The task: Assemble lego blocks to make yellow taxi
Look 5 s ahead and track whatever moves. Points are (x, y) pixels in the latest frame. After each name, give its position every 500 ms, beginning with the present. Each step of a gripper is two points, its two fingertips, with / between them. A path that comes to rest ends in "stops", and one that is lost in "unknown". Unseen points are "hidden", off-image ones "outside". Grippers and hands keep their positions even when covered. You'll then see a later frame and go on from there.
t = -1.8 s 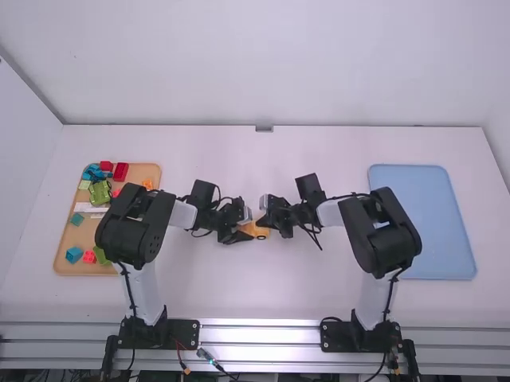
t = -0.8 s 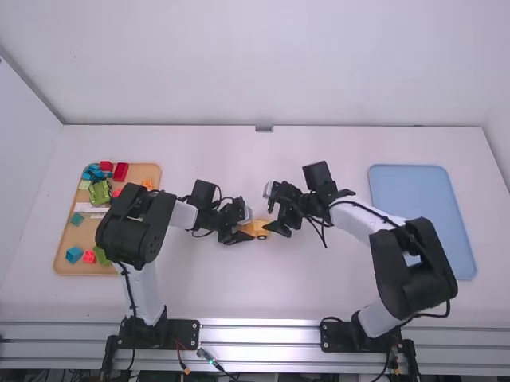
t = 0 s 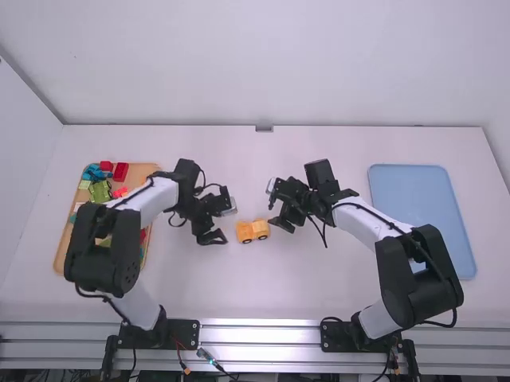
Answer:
robot's left gripper: (223, 218)/(227, 244) (135, 179)/(164, 190) (91, 179)/(124, 178) (113, 175)/(129, 193) (127, 190)/(135, 208) (129, 195)/(135, 208) (126, 185)/(136, 204) (124, 194)/(134, 211) (123, 190)/(135, 206) (126, 191)/(137, 203) (127, 193)/(137, 203)
robot's right gripper: (269, 220)/(278, 191) (269, 212)/(280, 183) (269, 208)/(282, 180) (276, 206)/(290, 180) (275, 202)/(291, 177) (274, 201)/(291, 177) (274, 201)/(291, 176) (273, 197)/(290, 173) stops

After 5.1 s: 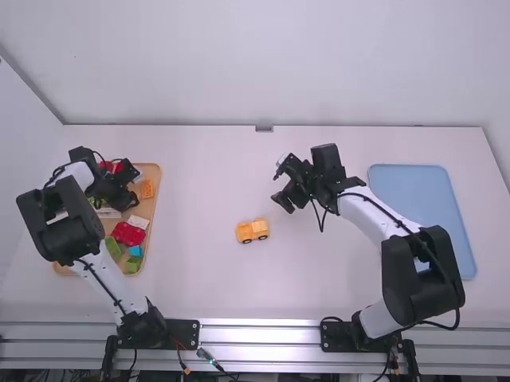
yellow lego block: (132, 192) (134, 192) (134, 192) (135, 193) (135, 193) (135, 191) (148, 185) (205, 179) (252, 173) (269, 179) (270, 185)
robot's left gripper: (127, 193)/(138, 203) (131, 194)/(142, 202) (129, 195)/(141, 202) (129, 199)/(139, 205) (131, 200)/(138, 204) (131, 196)/(137, 200) (135, 184)/(142, 189) (187, 175)/(192, 182) (252, 172)/(254, 182) (268, 178)/(269, 187) (270, 185)/(270, 194)
robot's right gripper: (273, 197)/(291, 173) (273, 197)/(291, 173) (273, 197)/(291, 173) (273, 197)/(291, 173) (273, 197)/(291, 173) (272, 197)/(289, 173) (272, 197)/(289, 173) (258, 186)/(272, 157) (277, 176)/(287, 146) (277, 193)/(275, 163) (270, 197)/(266, 171)

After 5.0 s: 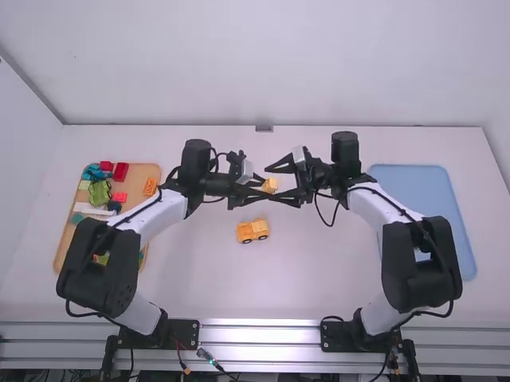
robot's left gripper: (270, 185)/(270, 194) (270, 183)/(270, 193) (269, 183)/(270, 192) (269, 177)/(271, 199) (247, 186)/(262, 205) (164, 169)/(191, 170) (131, 178)/(163, 178) (94, 204)/(131, 195) stops
robot's right gripper: (270, 197)/(266, 171) (275, 193)/(272, 174) (269, 195)/(266, 175) (268, 188)/(267, 179) (268, 179)/(273, 174) (257, 180)/(261, 173) (229, 205)/(231, 198) (223, 217)/(223, 209) (220, 231)/(220, 224) (217, 231)/(217, 224) (218, 234)/(218, 225)

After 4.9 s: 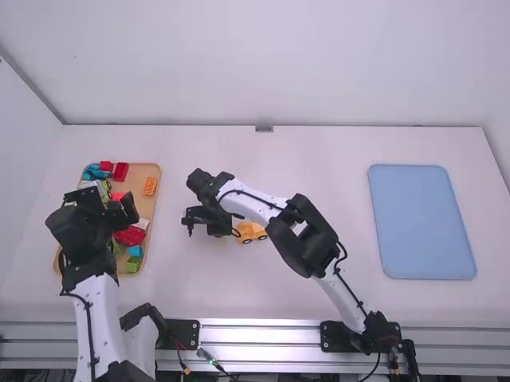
robot's left gripper: (95, 202)/(130, 194) (95, 202)/(130, 194) (94, 201)/(128, 190) (106, 197)/(140, 192) (150, 187)/(175, 200) (198, 204)/(216, 227) (201, 204)/(214, 231) (219, 207)/(224, 235) (217, 210)/(223, 238) (219, 209)/(225, 237) (220, 215)/(225, 243)
robot's right gripper: (218, 234)/(218, 226) (216, 243)/(216, 215) (217, 235)/(217, 207) (225, 230)/(224, 203) (253, 193)/(260, 166) (276, 203)/(286, 174) (283, 211)/(290, 182) (288, 222)/(290, 191) (285, 216)/(292, 185) stops

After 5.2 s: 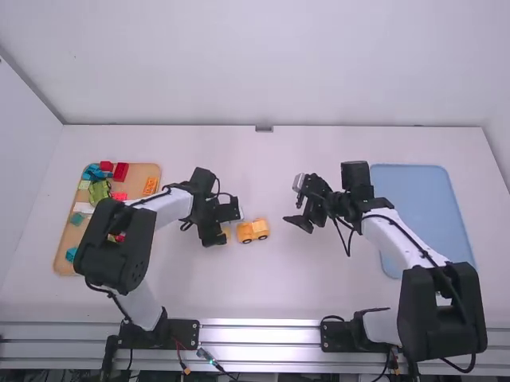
yellow lego block: (222, 232) (223, 232) (224, 229) hidden hidden (212, 233) stops
robot's left gripper: (220, 218)/(225, 243) (220, 224)/(223, 243) (221, 230)/(223, 237) (204, 224)/(212, 226) (212, 233)/(215, 226) (216, 241)/(216, 228) (215, 252)/(217, 223) (195, 201)/(220, 178) (191, 175)/(225, 175) (173, 183)/(198, 202) (205, 189)/(214, 219)
robot's right gripper: (284, 217)/(294, 186) (284, 217)/(294, 186) (283, 212)/(294, 181) (282, 205)/(294, 174) stops

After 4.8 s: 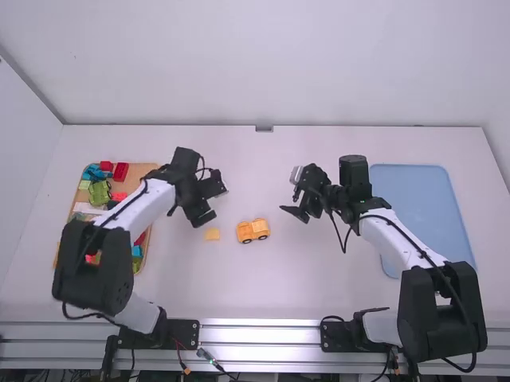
robot's left gripper: (198, 191)/(211, 218) (214, 205)/(220, 236) (220, 219)/(222, 248) (213, 220)/(215, 246) (216, 224)/(218, 244) (216, 227)/(217, 240) (216, 229)/(217, 238) (216, 228)/(217, 236) stops
robot's right gripper: (281, 205)/(292, 174) (271, 212)/(281, 180) (266, 231)/(267, 199) (264, 238)/(263, 207) (264, 239)/(262, 209) (264, 240)/(262, 209) (264, 240)/(262, 209) (264, 239)/(262, 208) (258, 241)/(255, 212) (257, 245)/(253, 216) (252, 243)/(248, 219)

